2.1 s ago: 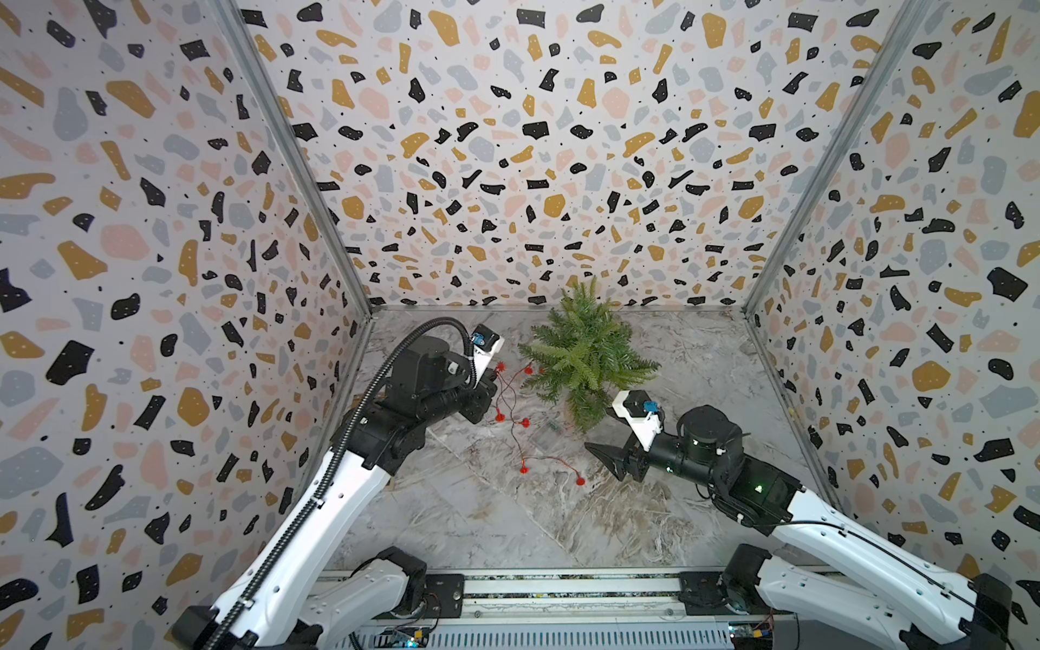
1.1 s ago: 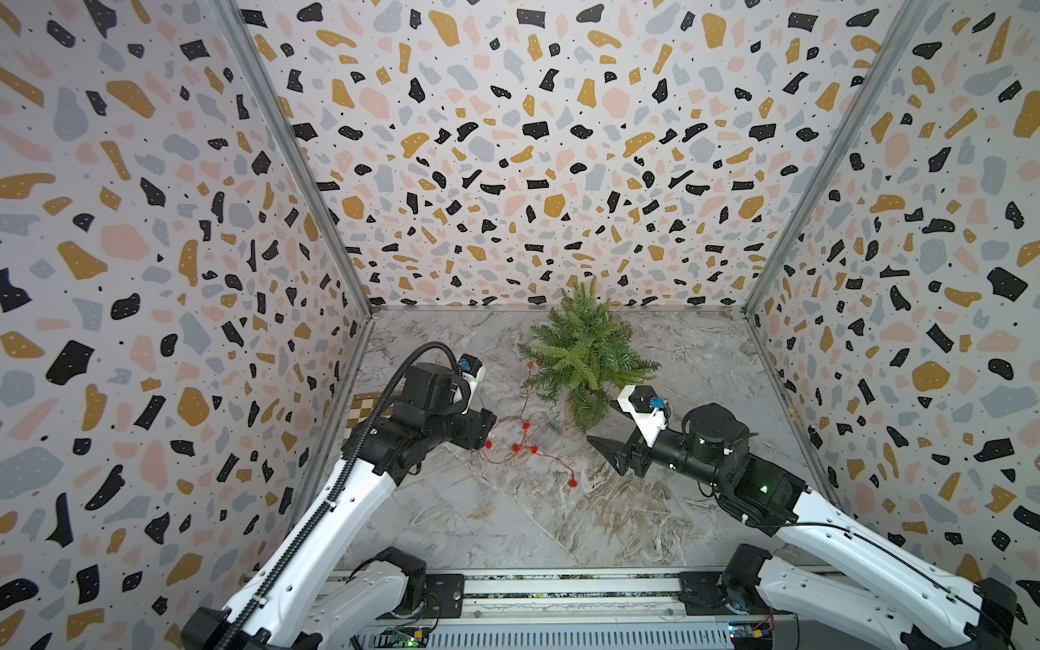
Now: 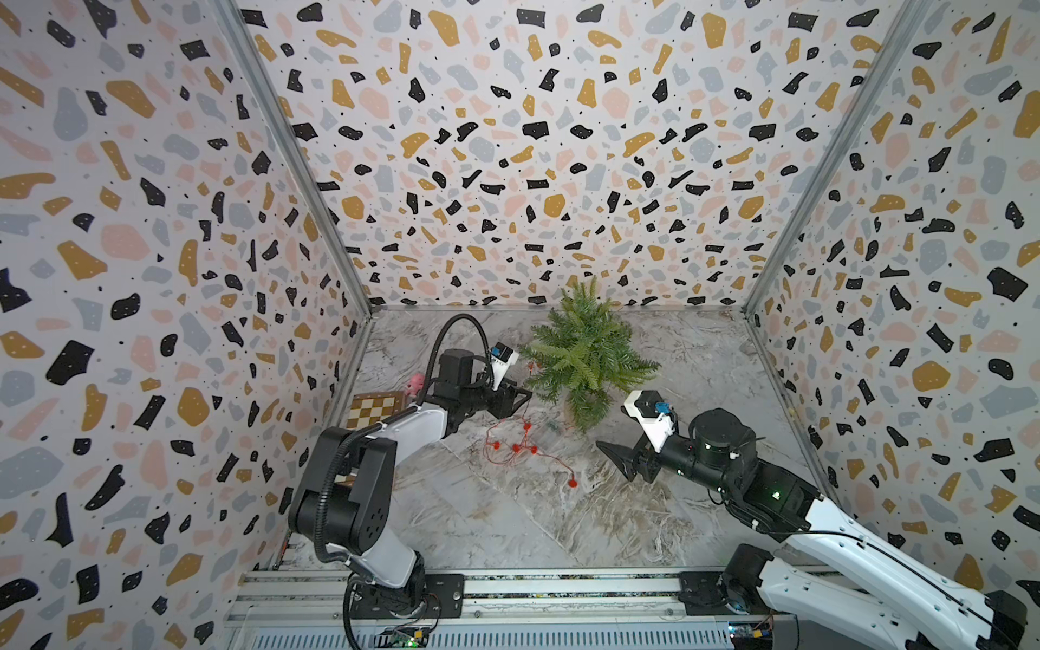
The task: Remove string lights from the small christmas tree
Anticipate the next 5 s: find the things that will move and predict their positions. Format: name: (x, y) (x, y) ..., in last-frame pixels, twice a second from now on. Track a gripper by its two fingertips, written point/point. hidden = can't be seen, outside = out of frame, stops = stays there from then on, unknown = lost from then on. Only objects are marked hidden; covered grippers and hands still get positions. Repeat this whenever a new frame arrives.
red bead string lights: (525, 440) (525, 440) (525, 440) (525, 440) (521, 433) (517, 423) (515, 416) (516, 410) (517, 401) (511, 379) (511, 357)
robot's left gripper: (518, 386)/(532, 396) (522, 389)/(534, 396) (527, 394)/(534, 397) (526, 391)/(527, 392) (512, 378)/(512, 378) (502, 351)/(503, 351) (497, 341)/(498, 341) (493, 315)/(495, 316) (495, 299)/(496, 299) (496, 272)/(497, 272) (514, 253)/(514, 253)
robot's right gripper: (597, 443)/(620, 411) (595, 443)/(619, 410) (595, 443)/(619, 410) (597, 443)/(621, 410) (598, 440)/(622, 408) (599, 435)/(624, 402) (598, 429)/(623, 395) (607, 397)/(636, 365) (625, 351)/(657, 324) (652, 302)/(681, 287) (647, 270)/(672, 256)

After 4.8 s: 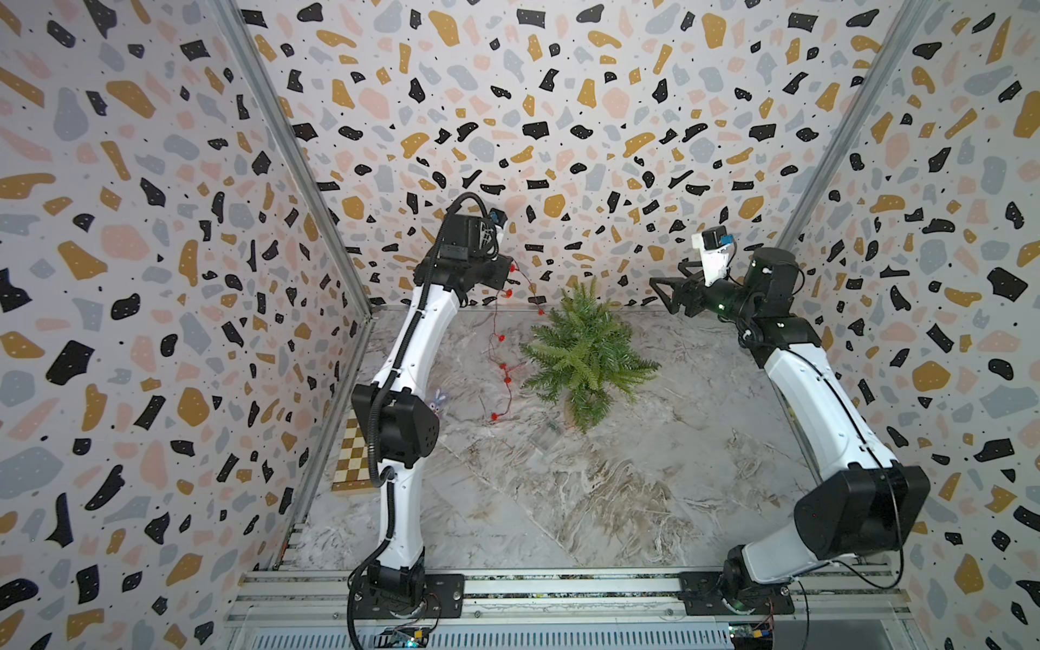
red bead string lights: (507, 364) (520, 344) (540, 320) (549, 314) (553, 311) (557, 307) (563, 304) (574, 304) (593, 303) (616, 296) (634, 296)
robot's left gripper: (506, 263)/(507, 263) (527, 236)/(528, 237) (550, 236)/(551, 236) (567, 235)/(567, 235) (572, 233)/(573, 233) (573, 242)/(574, 242) (570, 249)/(571, 250) (561, 252)/(580, 266) (545, 242)/(569, 260) (528, 283)/(553, 301) (503, 301)/(530, 318)
robot's right gripper: (651, 280)/(678, 266) (642, 257)/(664, 241) (592, 271)/(606, 249) (581, 278)/(593, 254) (575, 272)/(587, 253) (588, 257)/(592, 252) (607, 247)/(608, 246) (617, 230)/(618, 230) (632, 215)/(632, 214) (653, 211)/(654, 210) (678, 216)/(679, 216)

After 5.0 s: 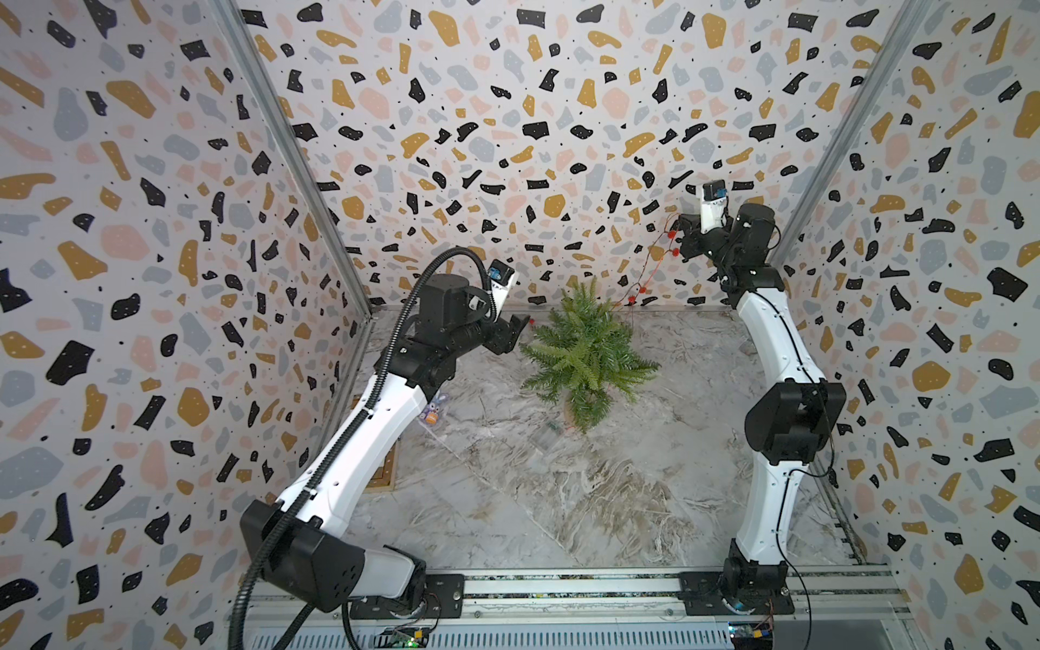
red bead string lights: (635, 296) (646, 293) (657, 292) (662, 300) (672, 315) (680, 329) (682, 311) (683, 302) (682, 319) (686, 327) (681, 313)
robot's left gripper: (501, 301)/(529, 318) (492, 309)/(521, 326) (489, 319)/(518, 336) (486, 323)/(515, 340) (485, 327)/(514, 344) (486, 330)/(514, 347) (486, 333)/(515, 350) (486, 335)/(514, 352) stops
robot's right gripper: (679, 217)/(680, 216) (697, 216)/(698, 216) (715, 213)/(717, 213) (721, 215)/(722, 215) (744, 250)/(746, 249) (736, 285)/(738, 285) (751, 235)/(752, 235) (751, 215)/(752, 215) (729, 253)/(730, 253) (752, 273)/(753, 273) (735, 233)/(736, 233)

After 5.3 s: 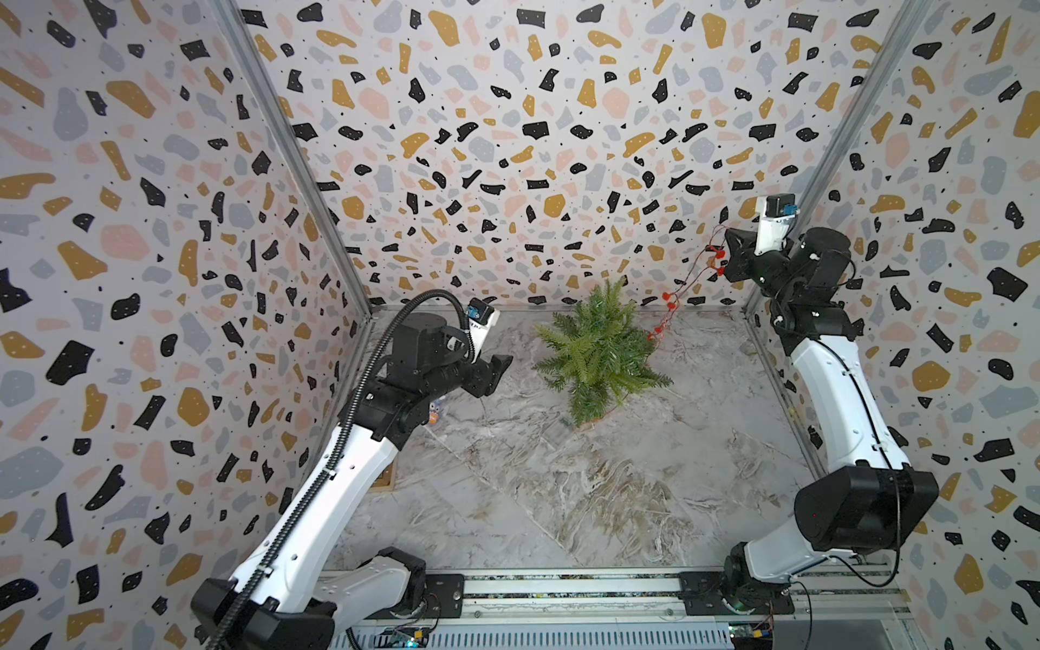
red bead string lights: (676, 304) (686, 302) (695, 327) (703, 342) (703, 348) (700, 362) (700, 362) (692, 351) (678, 374) (676, 387) (689, 388)
robot's left gripper: (482, 341)/(510, 359) (482, 342)/(510, 359) (481, 342)/(509, 359) (484, 344)/(512, 362) (487, 360)/(514, 375) (489, 369)/(515, 383) stops
robot's right gripper: (727, 231)/(729, 231) (740, 225)/(742, 224) (751, 258)/(752, 258) (769, 281)/(771, 281) (779, 292)/(781, 292) (786, 294)/(787, 294) (782, 283)/(784, 283) (757, 261)/(758, 261) (728, 281)/(729, 281) (729, 313)/(730, 313) (783, 309)/(784, 309)

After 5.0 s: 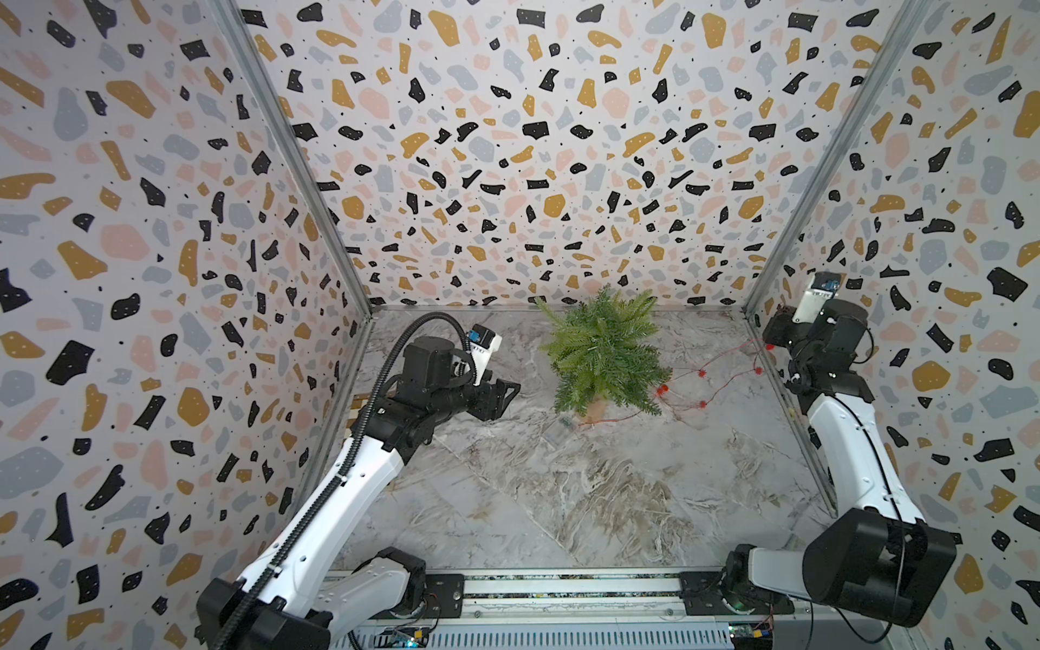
red bead string lights: (689, 388) (686, 354) (684, 344) (696, 338) (697, 379) (695, 403) (684, 423) stops
robot's left gripper: (492, 375)/(518, 388) (493, 375)/(518, 388) (493, 375)/(518, 388) (492, 374)/(517, 388) (491, 374)/(517, 388) (492, 377)/(517, 391) (490, 382)/(516, 393) (477, 383)/(507, 391) (446, 393)/(480, 395) (419, 415)/(453, 415) (425, 407)/(455, 408)
robot's right gripper: (783, 309)/(784, 309) (750, 255)/(751, 255) (747, 238)/(748, 238) (772, 224)/(773, 224) (775, 290)/(776, 290) (791, 326)/(792, 326) (767, 403)/(768, 403) (745, 412)/(784, 431) (731, 410)/(775, 428) (694, 410)/(736, 415) (675, 400)/(715, 397)

